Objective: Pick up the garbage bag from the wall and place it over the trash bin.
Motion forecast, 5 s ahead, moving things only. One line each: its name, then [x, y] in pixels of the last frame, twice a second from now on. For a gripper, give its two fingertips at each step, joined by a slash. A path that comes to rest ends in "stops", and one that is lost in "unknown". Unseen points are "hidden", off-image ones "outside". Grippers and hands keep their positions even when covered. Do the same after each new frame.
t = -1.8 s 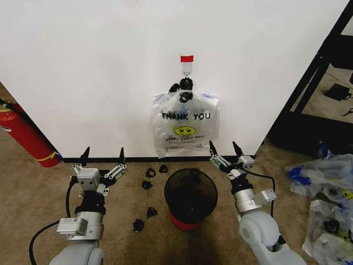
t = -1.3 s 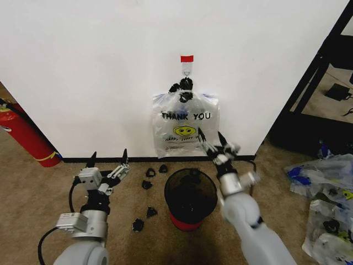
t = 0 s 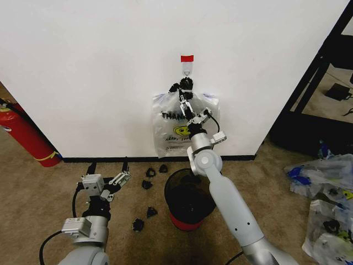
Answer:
translucent plastic bag with blue handles: [185, 124] [185, 124] [185, 124] [186, 123] [187, 122] [191, 123] [196, 131] [195, 133] [196, 130] stops
robot's left gripper: [97, 160]/[125, 157] [95, 160]/[123, 157] [95, 160]/[123, 158] [95, 160]/[123, 158] [99, 160]/[126, 157] [101, 157]/[128, 155] [101, 156]/[129, 154] [101, 156]/[128, 154] [138, 141]/[163, 147] [168, 127]/[188, 138] [190, 129]/[209, 141]
robot's right gripper: [187, 100]/[181, 91] [187, 98]/[182, 89] [189, 94]/[187, 90] [189, 95]/[189, 94] [194, 123]/[194, 123] [203, 150]/[203, 150] [202, 176]/[202, 176] [203, 184]/[203, 184] [209, 164]/[209, 164] [204, 165]/[204, 165] [211, 159]/[211, 159]

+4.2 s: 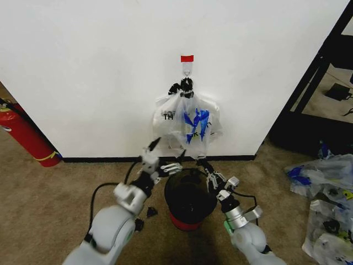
robot's left gripper: [161, 139]/[184, 150] [172, 123]/[191, 135] [191, 127]/[209, 139] [189, 127]/[198, 134] [185, 127]/[196, 136] [191, 129]/[195, 132] [185, 129]/[185, 129] [182, 130]/[182, 130] [184, 130]/[184, 130] stops
robot's right gripper: [204, 162]/[204, 162] [208, 164]/[208, 164] [207, 160]/[207, 160] [207, 161]/[207, 161] [209, 160]/[209, 160] [209, 160]/[209, 160] [216, 160]/[216, 160] [215, 165]/[215, 165] [230, 156]/[223, 161] [222, 128]/[208, 134] [213, 119]/[198, 127]

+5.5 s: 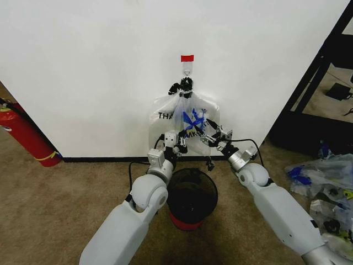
translucent plastic bag with blue handles: [194, 128] [194, 129] [194, 131] [193, 136] [192, 143] [191, 150] [191, 161] [192, 172] [192, 182] [192, 190] [191, 201]
robot's left gripper: [185, 131]/[186, 131] [186, 130]/[186, 130] [185, 130]/[185, 130] [168, 153]/[168, 153] [162, 157]/[162, 157] [144, 145]/[144, 145] [145, 153]/[146, 153] [148, 152]/[148, 152] [157, 175]/[157, 175] [158, 193]/[158, 193] [153, 205]/[153, 205]
robot's right gripper: [207, 120]/[195, 126] [206, 121]/[202, 123] [204, 125]/[204, 125] [222, 157]/[222, 157] [225, 171]/[225, 171] [234, 159]/[233, 159] [232, 159]/[232, 159] [226, 164]/[226, 164] [225, 178]/[225, 178] [223, 203]/[223, 203] [227, 216]/[226, 216]

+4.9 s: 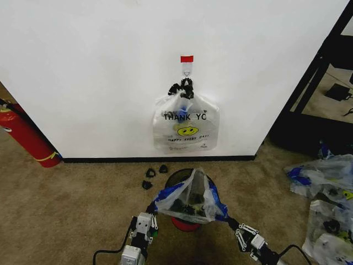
robot's left gripper: [154, 202]/[154, 202] [156, 211]/[156, 211] [158, 209]/[159, 209] [158, 196]/[158, 196] [156, 195]/[156, 195] [150, 194]/[153, 196] [132, 198]/[144, 208] [132, 188]/[150, 202] [130, 200]/[148, 210] [136, 198]/[153, 213] [158, 188]/[172, 211]
robot's right gripper: [225, 217]/[225, 217] [225, 218]/[225, 218] [225, 212]/[225, 212] [223, 210]/[223, 210] [223, 211]/[223, 211] [225, 209]/[222, 212] [241, 208]/[233, 222] [244, 188]/[232, 207] [239, 189]/[226, 209] stops

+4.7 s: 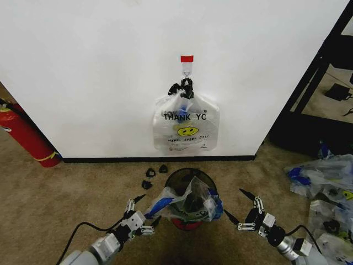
translucent plastic bag with blue handles: [186, 203] [186, 203] [186, 203] [194, 201] [203, 198] [203, 199] [200, 200] [206, 202] [208, 201] [211, 201] [215, 202]
black mesh trash bin with red base: [191, 198] [191, 198] [191, 198] [194, 196] [199, 194] [194, 191] [187, 191] [194, 193] [198, 190] [200, 192] [201, 196]
robot's left gripper: [144, 196]/[159, 215] [160, 171]/[177, 191] [171, 164]/[187, 175] [179, 164]/[191, 172] [182, 165]/[186, 168] [173, 166]/[173, 166] [163, 178]/[164, 178] [173, 178]/[174, 178] [176, 173]/[177, 173] [179, 173]/[180, 173] [175, 171]/[182, 173]
robot's right gripper: [239, 191]/[227, 210] [241, 179]/[227, 197] [238, 176]/[223, 196] [237, 178]/[222, 198] [237, 179]/[222, 199] [238, 177]/[223, 196] [242, 172]/[225, 185] [233, 185]/[215, 191] [230, 190]/[215, 192] [223, 191]/[217, 191] [221, 187]/[221, 187]

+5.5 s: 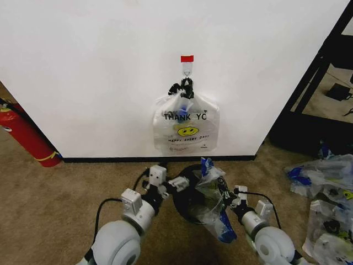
translucent plastic bag with blue handles: [215, 200] [210, 194] [210, 192] [210, 191] [210, 191] [204, 188] [202, 189] [199, 188] [199, 187] [199, 190] [199, 194]
black mesh trash bin with red base: [199, 194] [198, 188] [198, 186] [198, 185] [198, 185] [199, 187] [199, 187] [200, 189] stops
robot's left gripper: [168, 161]/[189, 167] [187, 184]/[208, 184] [192, 185]/[210, 183] [198, 185]/[205, 184] [199, 184]/[199, 184] [180, 171]/[180, 171] [175, 168]/[176, 168] [163, 165]/[163, 165] [166, 171]/[168, 172] [166, 165]/[177, 177] [173, 153]/[191, 169]
robot's right gripper: [219, 185]/[219, 185] [220, 179]/[220, 179] [218, 178]/[218, 178] [219, 176]/[219, 176] [221, 176]/[220, 176] [221, 177]/[221, 177] [221, 177]/[221, 177] [222, 179]/[222, 179] [220, 176]/[220, 176] [228, 177]/[228, 177] [227, 179]/[227, 179]

